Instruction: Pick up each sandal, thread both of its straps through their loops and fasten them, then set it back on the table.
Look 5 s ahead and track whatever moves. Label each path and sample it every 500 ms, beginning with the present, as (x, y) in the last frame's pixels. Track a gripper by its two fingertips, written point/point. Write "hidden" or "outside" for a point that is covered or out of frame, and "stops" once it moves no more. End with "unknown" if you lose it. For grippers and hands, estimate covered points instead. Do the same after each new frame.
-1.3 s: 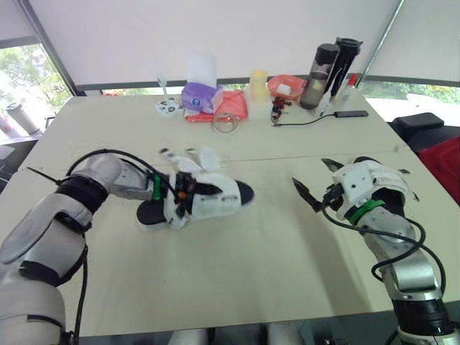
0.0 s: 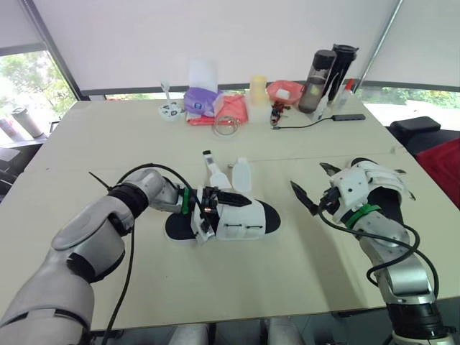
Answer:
left gripper: (252, 202)/(245, 207) (227, 201)/(230, 210) (202, 200)/(215, 212) (182, 201)/(202, 214) (182, 207)/(201, 215) (184, 189)/(199, 195) (199, 177)/(208, 179) (215, 162)/(219, 160) (211, 163)/(213, 160) (227, 180)/(228, 177) (221, 176)/(223, 172)
right gripper: (290, 180)/(319, 163) (282, 174)/(307, 162) (275, 169)/(294, 160) (268, 171)/(282, 165) (259, 205)/(269, 196) (262, 215)/(264, 220) (260, 221)/(261, 227) stops

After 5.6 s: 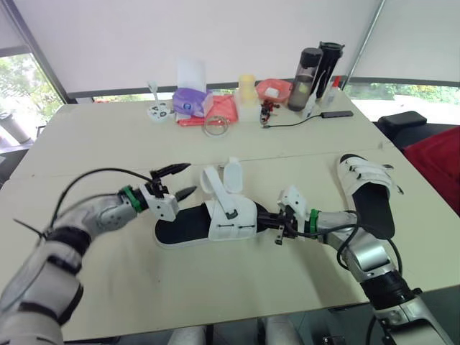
white sandal with black insole: (215, 218) (215, 218) (214, 218) (213, 219) (213, 219) (213, 219) (213, 219) (210, 225) (208, 231) stops
left gripper: (197, 187)/(191, 164) (210, 192)/(207, 185) (213, 190)/(227, 202) (215, 184)/(228, 192) (213, 186)/(226, 191) (211, 189)/(224, 193) (224, 184)/(236, 185) (216, 185)/(226, 186) (209, 187)/(216, 187) (211, 181)/(219, 182) (212, 191)/(224, 194)

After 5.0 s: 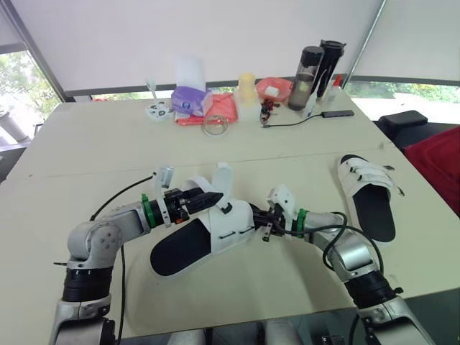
left gripper: (212, 191)/(224, 194) (213, 186)/(225, 188) (218, 183)/(227, 184) (215, 175)/(223, 177) (209, 166)/(214, 165) (203, 178)/(209, 178) (204, 219)/(210, 224) (198, 247)/(203, 261) (206, 243)/(213, 260) (216, 254)/(222, 271) (223, 250)/(227, 253)
right gripper: (252, 214)/(253, 221) (250, 232)/(251, 238) (248, 234)/(248, 241) (248, 231)/(249, 238) stops

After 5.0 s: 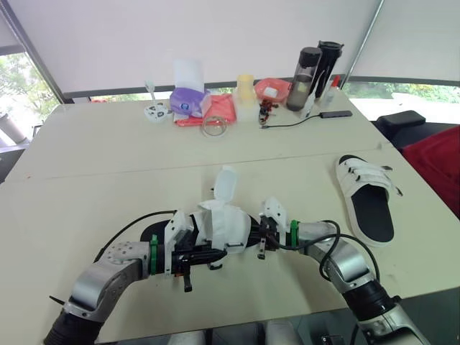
left gripper: (223, 250)/(227, 253) (219, 238)/(224, 240) (215, 225)/(220, 227) (213, 221)/(218, 223) (215, 229)/(220, 231) (218, 219)/(223, 221) (220, 220)/(225, 222) (220, 222)/(225, 224) (218, 222)/(223, 224) (217, 223)/(221, 225) (215, 231)/(220, 233)

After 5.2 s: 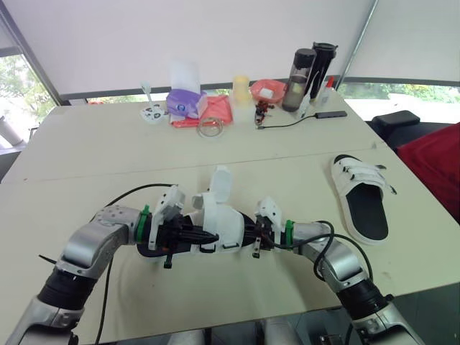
white sandal with black insole: (201, 230) (201, 230) (201, 230) (201, 229) (203, 226) (205, 224) (207, 219) (207, 219) (203, 221) (199, 223) (200, 223)
left gripper: (214, 236)/(219, 238) (212, 240)/(217, 244) (202, 241)/(212, 259) (198, 242)/(211, 269) (204, 245)/(217, 273) (208, 247)/(221, 272) (197, 238)/(210, 261) (210, 247)/(219, 260) (197, 273)/(202, 277) (187, 297)/(191, 299) (191, 268)/(196, 270)

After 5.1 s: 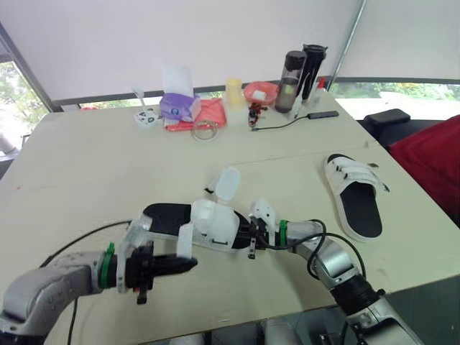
left gripper: (193, 259)/(198, 262) (203, 215)/(210, 227) (197, 181)/(207, 193) (195, 172)/(205, 179) (208, 185)/(212, 188) (218, 169)/(222, 170) (214, 161)/(217, 162) (212, 169)/(215, 170) (212, 181)/(215, 182) (212, 188)/(215, 190) (211, 190)/(214, 194)

